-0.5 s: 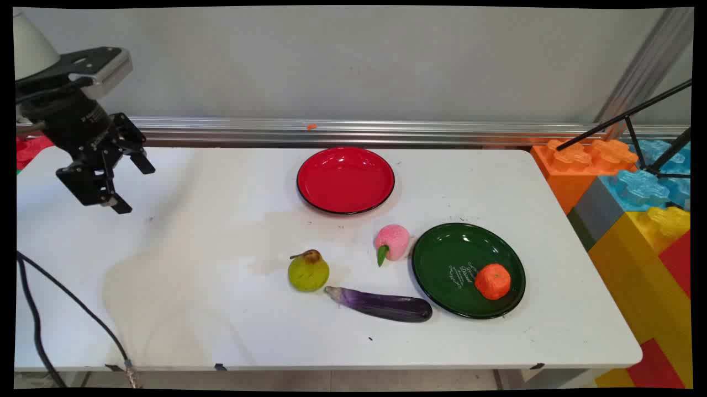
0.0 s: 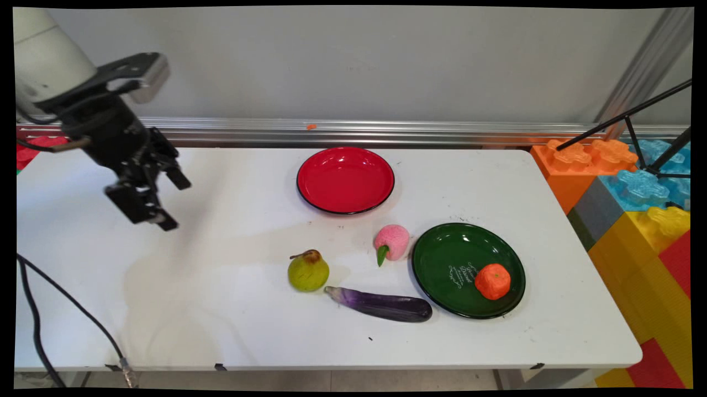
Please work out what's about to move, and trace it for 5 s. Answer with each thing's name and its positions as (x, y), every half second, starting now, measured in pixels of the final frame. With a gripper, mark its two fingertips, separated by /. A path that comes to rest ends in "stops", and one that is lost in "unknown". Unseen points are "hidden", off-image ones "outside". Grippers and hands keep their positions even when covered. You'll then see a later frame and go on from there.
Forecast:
orange tangerine: (493, 281) (493, 281) (493, 281) (493, 281) (493, 281) (493, 281) (493, 281) (493, 281) (493, 281) (496, 281) (501, 267)
black robot gripper: (170, 226)/(184, 185) (253, 240)/(254, 200) (336, 254)/(324, 215) (426, 264)/(408, 226) (481, 278)/(458, 239) (500, 295)/(476, 255) (503, 299)/(481, 260) (506, 303)/(484, 265) (508, 301)/(488, 267) (511, 293)/(496, 272) (517, 276)/(502, 257)

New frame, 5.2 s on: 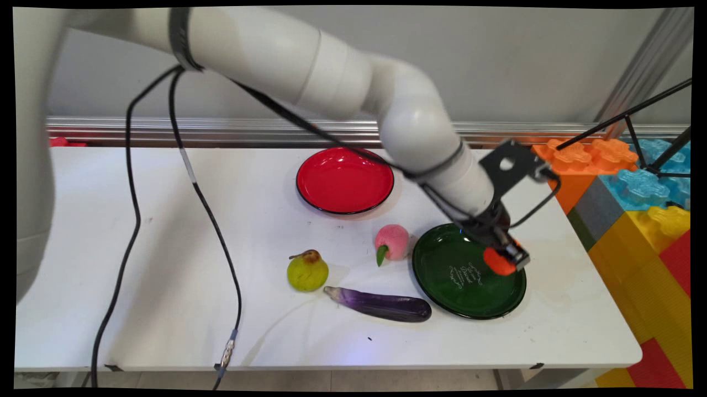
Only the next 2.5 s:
orange tangerine: (503, 257) (484, 208) (428, 179) (378, 190) (353, 211) (338, 229)
black robot gripper: (520, 264)/(504, 245) (506, 212)/(490, 197) (446, 179)/(434, 167) (392, 191)/(383, 177) (364, 214)/(357, 199) (347, 233)/(341, 218)

